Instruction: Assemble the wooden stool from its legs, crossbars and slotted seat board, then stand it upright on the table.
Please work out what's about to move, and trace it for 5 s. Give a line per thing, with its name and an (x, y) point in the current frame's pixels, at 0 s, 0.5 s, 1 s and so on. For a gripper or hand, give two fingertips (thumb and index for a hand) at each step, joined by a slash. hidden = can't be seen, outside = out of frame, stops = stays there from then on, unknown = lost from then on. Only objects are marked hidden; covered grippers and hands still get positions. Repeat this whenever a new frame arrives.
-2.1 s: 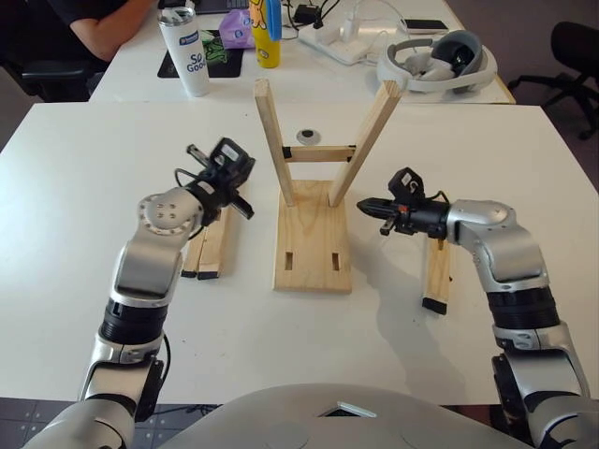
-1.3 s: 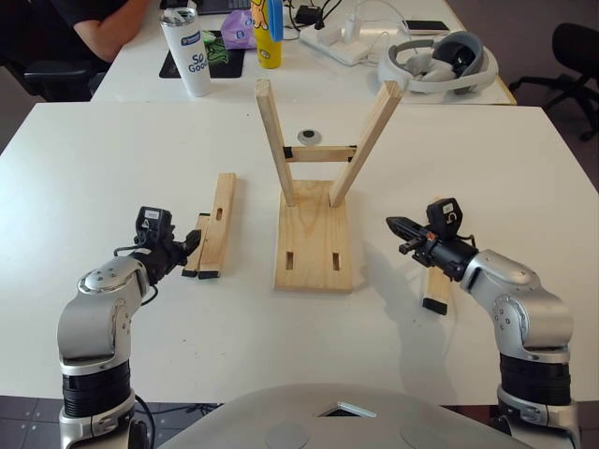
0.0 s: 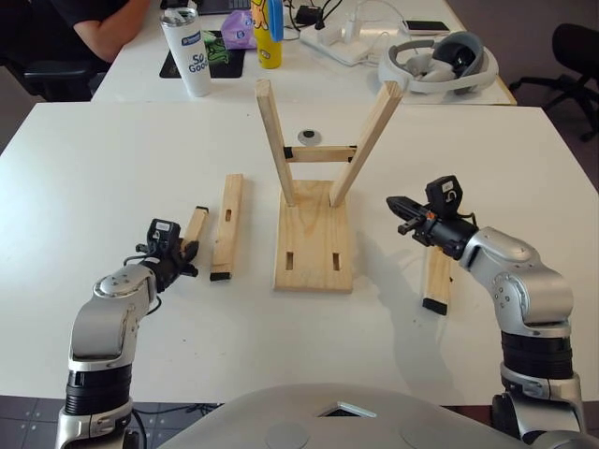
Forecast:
short wooden crossbar: (190, 236) hidden hidden hidden (337, 40) (338, 51) (339, 68) (347, 129) (400, 203) (432, 213) (463, 223)
left gripper: (180, 239)/(196, 242) (117, 0)/(145, 0) (239, 0)/(267, 0) (285, 20)/(309, 32) (322, 39)/(343, 60) (321, 52)/(341, 73) (321, 47)/(347, 65) (290, 0)/(344, 10) (186, 1)/(238, 2) (187, 7)/(234, 10) (188, 12)/(230, 18)
right gripper: (386, 200)/(390, 197) (486, 28)/(495, 24) (416, 0)/(433, 0) (382, 0)/(397, 0) (355, 0)/(369, 0) (360, 0)/(373, 0) (360, 11)/(372, 9) (365, 79)/(377, 69) (409, 169)/(421, 161) (444, 184)/(458, 173) (478, 199)/(495, 185)

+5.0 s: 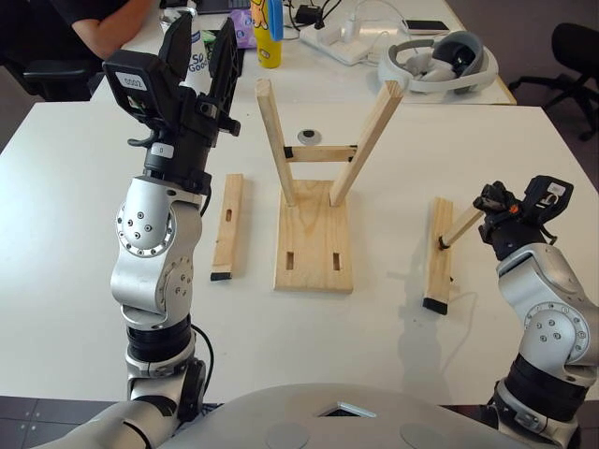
short wooden crossbar: (463, 223) (461, 226) (444, 219) (442, 225) (440, 229) (438, 223) (429, 215) (419, 209) stops
slotted wooden leg: (439, 255) (437, 256) (428, 248) (428, 253) (426, 256) (418, 252) (414, 246) (411, 240) stops
left gripper: (188, 12)/(230, 18) (194, 20)/(234, 25) (206, 24)/(244, 32) (217, 24)/(255, 33) (226, 24)/(264, 34) (226, 20)/(264, 30) (210, 19)/(249, 27) (197, 21)/(238, 27) (201, 23)/(241, 29) stops
right gripper: (478, 199)/(495, 185) (475, 201)/(494, 189) (462, 182)/(475, 179) (458, 193)/(470, 191) (448, 206)/(462, 205) (419, 225)/(440, 227) (431, 151)/(450, 152) (436, 88)/(449, 86) (428, 88)/(440, 87) (434, 77)/(445, 77) (433, 94)/(444, 95)

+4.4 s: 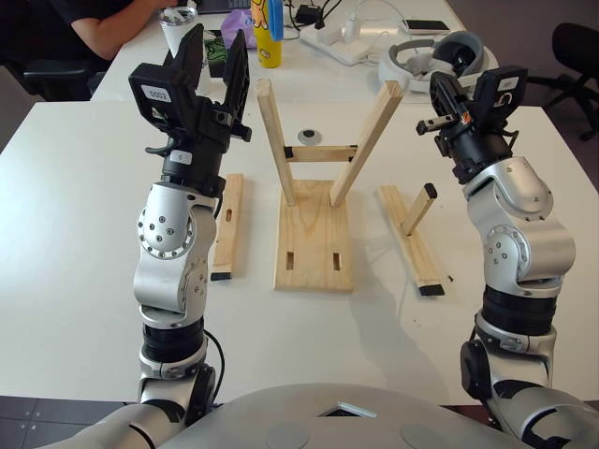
short wooden crossbar: (419, 209) (422, 210) (424, 211) (425, 212) (421, 212) (420, 211) (424, 210) (423, 209) (433, 172) (457, 112) (482, 51)
slotted wooden leg: (411, 240) (411, 240) (411, 240) (412, 241) (411, 241) (411, 240) (409, 240) (405, 239) (401, 207) (399, 155) (397, 104)
left gripper: (201, 24)/(241, 29) (203, 22)/(243, 28) (205, 20)/(245, 26) (206, 19)/(247, 25) (174, 45)/(215, 48) (166, 58)/(207, 60) (183, 44)/(224, 48) (183, 39)/(223, 45) (202, 36)/(239, 41) (255, 20)/(287, 22) (308, 3)/(335, 4)
right gripper: (434, 73)/(446, 73) (433, 91)/(444, 91) (432, 108)/(443, 110) (471, 99)/(482, 99) (456, 201)/(466, 196) (421, 244)/(445, 235) (400, 253)/(430, 243) (391, 253)/(420, 245) (399, 226)/(421, 216) (405, 189)/(425, 173) (411, 151)/(428, 130)

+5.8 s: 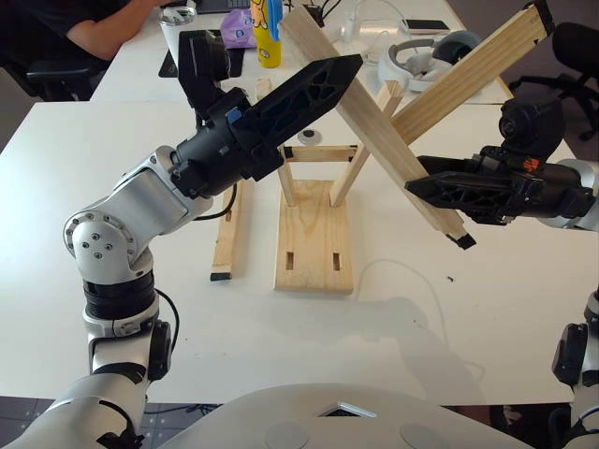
short wooden crossbar: (473, 73) (470, 79) (407, 82) (325, 80) (336, 98) (340, 124) (335, 172) (340, 184) (338, 182) (339, 182) (345, 183)
slotted wooden leg: (376, 126) (374, 133) (330, 123) (260, 110) (270, 120) (277, 134) (284, 176) (289, 186) (286, 191) (285, 192) (290, 189)
wooden seat board with two legs: (316, 198) (316, 198) (316, 198) (316, 198) (317, 192) (320, 178) (322, 170) (324, 169) (333, 165) (338, 163) (338, 165)
left gripper: (341, 62)/(362, 59) (335, 75)/(355, 74) (285, 72)/(316, 78) (217, 61)/(250, 74) (236, 69)/(270, 92) (255, 85)/(283, 114) (276, 141)/(293, 168) (282, 154)/(297, 183) (268, 162)/(286, 191) (262, 164)/(282, 193) (270, 157)/(288, 188)
right gripper: (405, 186)/(417, 157) (405, 192)/(415, 160) (423, 198)/(423, 181) (363, 274)/(370, 252) (319, 282)/(320, 273) (314, 272)/(317, 268) (318, 263)/(321, 259) (318, 263)/(321, 259) (319, 262)/(322, 258) (325, 254)/(328, 251) (338, 235)/(342, 232)
human hand on the left: outside outside outside outside outside (189, 6)/(195, 8) (176, 10)/(183, 14) (129, 5)/(135, 12) (117, 8)/(123, 15) (109, 9)/(115, 17) outside
human hand on the right: outside outside outside outside outside outside outside (127, 21)/(132, 29) (117, 34)/(123, 42) (110, 41)/(118, 51) outside

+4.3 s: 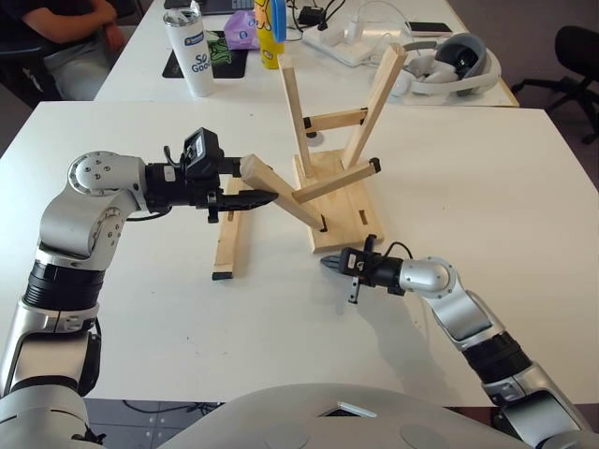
short wooden crossbar: (337, 181) (343, 183) (348, 184) (357, 193) (356, 200) (352, 204) (349, 205) stops
slotted wooden leg: (284, 194) (288, 190) (293, 187) (306, 188) (308, 193) (305, 199) (300, 201) (297, 202) stops
wooden seat board with two legs: (338, 162) (338, 164) (338, 166) (337, 169) (335, 172) (335, 174) (332, 174) stops
left gripper: (259, 166)/(279, 195) (267, 160)/(285, 190) (275, 153)/(292, 184) (301, 155)/(311, 186) (306, 163)/(315, 193) (301, 170)/(311, 199) (297, 182)/(305, 210) (269, 105)/(287, 144) (284, 38)/(299, 60) (316, 57)/(325, 62) (337, 102)/(342, 106)
right gripper: (320, 261)/(323, 258) (333, 243)/(336, 239) (346, 224)/(350, 221) (340, 229)/(343, 225) (335, 234)/(338, 231) (332, 238)/(335, 235) (330, 239)/(333, 235) (328, 239)/(332, 235) (325, 237)/(329, 233) stops
human hand on the left: (109, 9)/(115, 17) outside outside outside outside outside outside outside (184, 6)/(192, 8) stops
human hand on the right: (110, 41)/(118, 51) outside outside outside outside outside outside outside outside outside (188, 7)/(195, 10)

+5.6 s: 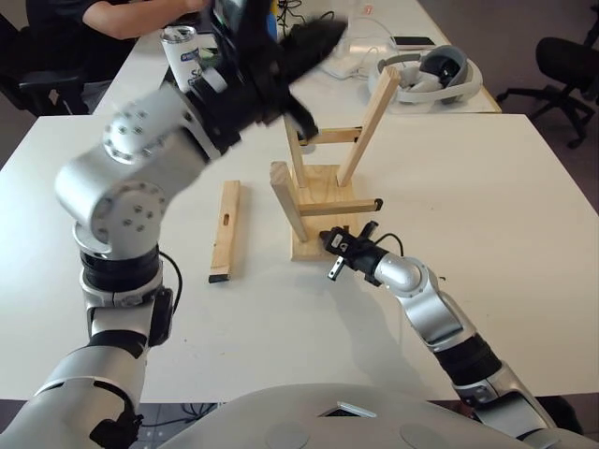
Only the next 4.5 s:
slotted wooden leg: (226, 231) (226, 231) (227, 230) (227, 230) (226, 229) (215, 210) (164, 125) (217, 5) (288, 5) (342, 49)
left gripper: (341, 21)/(347, 24) (270, 36)/(277, 38) (191, 160)/(207, 159) (208, 212)/(228, 212) (214, 227)/(234, 228) (201, 223)/(222, 223) (150, 149)/(179, 148) (206, 0)/(230, 0) (271, 0)/(295, 0) (301, 56)/(319, 81)
right gripper: (319, 236)/(322, 232) (318, 236)/(321, 232) (319, 236)/(322, 233) (319, 236)/(322, 233) (316, 237)/(319, 234) (324, 240)/(326, 236) (374, 248)/(377, 243) (466, 79)/(481, 58) (440, 0)/(468, 0) (435, 0)/(459, 0)
human hand on the left: (206, 0)/(215, 2) (196, 5)/(204, 8) (194, 4)/(202, 9) (188, 1)/(195, 6) (187, 1)/(194, 4) (186, 2)/(194, 3) (181, 0)/(188, 1) outside outside outside

